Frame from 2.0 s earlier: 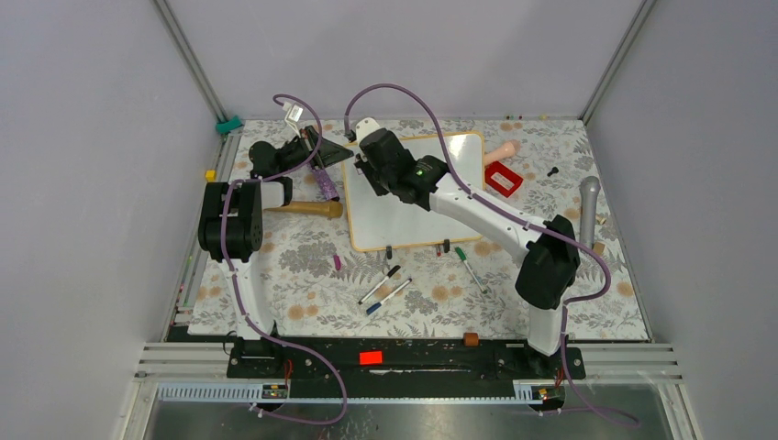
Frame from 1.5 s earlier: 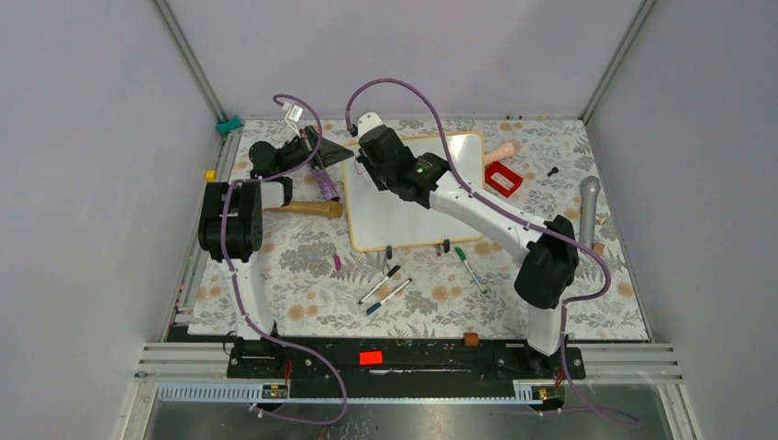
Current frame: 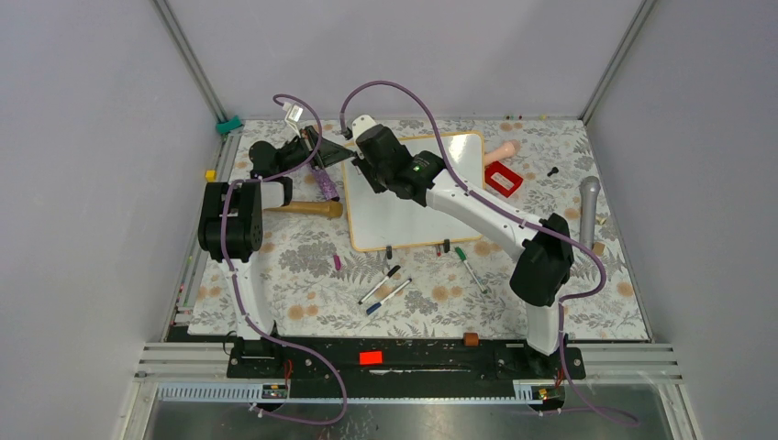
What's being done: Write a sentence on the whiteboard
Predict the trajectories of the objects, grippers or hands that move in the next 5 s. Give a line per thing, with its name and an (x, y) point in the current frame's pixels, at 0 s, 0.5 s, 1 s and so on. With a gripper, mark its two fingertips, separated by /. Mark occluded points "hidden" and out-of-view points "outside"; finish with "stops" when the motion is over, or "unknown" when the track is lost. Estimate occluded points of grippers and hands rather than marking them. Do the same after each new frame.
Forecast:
pink marker: (356, 163) (357, 164) (368, 158) (373, 158) (390, 153) (389, 153) (379, 150) (375, 153) (372, 150) (371, 153) (371, 157)
robot's right gripper: (375, 175)/(377, 174) (377, 176)/(379, 174) (383, 170)/(386, 168) (386, 171)/(389, 169) (396, 164)/(399, 163) (394, 164)/(397, 163) (387, 162)/(389, 160) (387, 168)/(389, 166) (384, 165)/(386, 164) (384, 168)/(387, 166) (385, 174)/(388, 172)

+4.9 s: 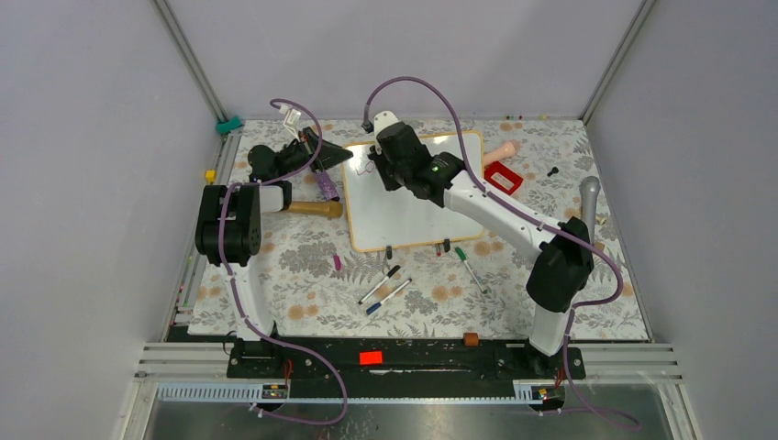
robot's right gripper: (385, 173)/(388, 172) (386, 173)/(388, 172) (390, 168)/(392, 166) stops

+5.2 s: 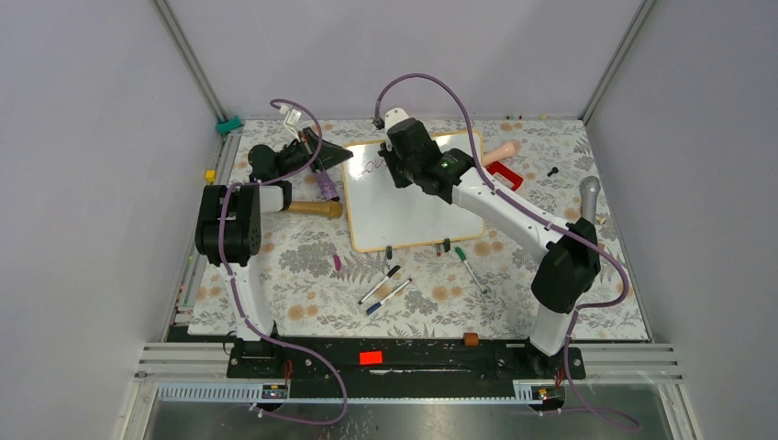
pink marker: (381, 154) (384, 155) (389, 156) (408, 158) (412, 164) (417, 168) (418, 167) (416, 164) (410, 155) (409, 149) (411, 147)
robot's right gripper: (396, 172)/(398, 170) (398, 172)/(401, 171) (405, 172)/(407, 171) (411, 169)/(413, 168) (413, 172)/(416, 171) (419, 170)/(422, 168) (421, 168)/(424, 167) (418, 168)/(421, 167) (417, 164)/(420, 163) (418, 162)/(420, 161) (423, 164)/(426, 163)

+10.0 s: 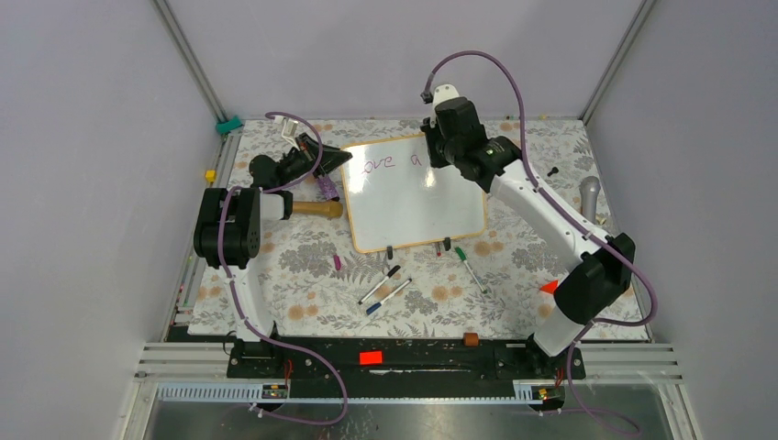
robot's right gripper: (431, 150)/(434, 149) (428, 146)/(431, 145) (429, 150)/(431, 149) (431, 164)/(433, 163) (431, 167)/(434, 166) (432, 153)/(435, 152) (434, 148)/(437, 147) (435, 148)/(438, 147) (435, 149)/(438, 148) (436, 161)/(439, 160) (437, 165)/(439, 164)

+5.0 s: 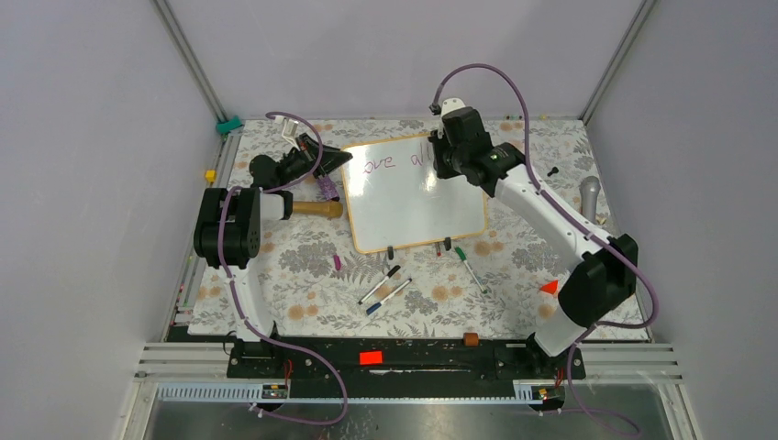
pink marker: (432, 142) (442, 170) (449, 189) (456, 200) (463, 204) (464, 197) (459, 188) (455, 187) (456, 190) (448, 197) (435, 203)
robot's left gripper: (351, 154)/(351, 154) (355, 162)/(357, 167) (354, 170)/(358, 179) (351, 180)/(356, 191) (343, 179)/(352, 189) (317, 162)/(331, 172) (298, 177)/(309, 179) (275, 190)/(297, 192) (269, 225)/(300, 225) (268, 212)/(300, 211) (266, 216)/(297, 214)
robot's right gripper: (437, 165)/(439, 164) (444, 174)/(446, 173) (449, 190)/(451, 189) (455, 200)/(457, 199) (463, 204)/(465, 204) (464, 192)/(467, 191) (457, 186)/(460, 185) (454, 186)/(456, 186) (457, 189)/(460, 188) (453, 191)/(455, 191) (431, 206)/(433, 205)

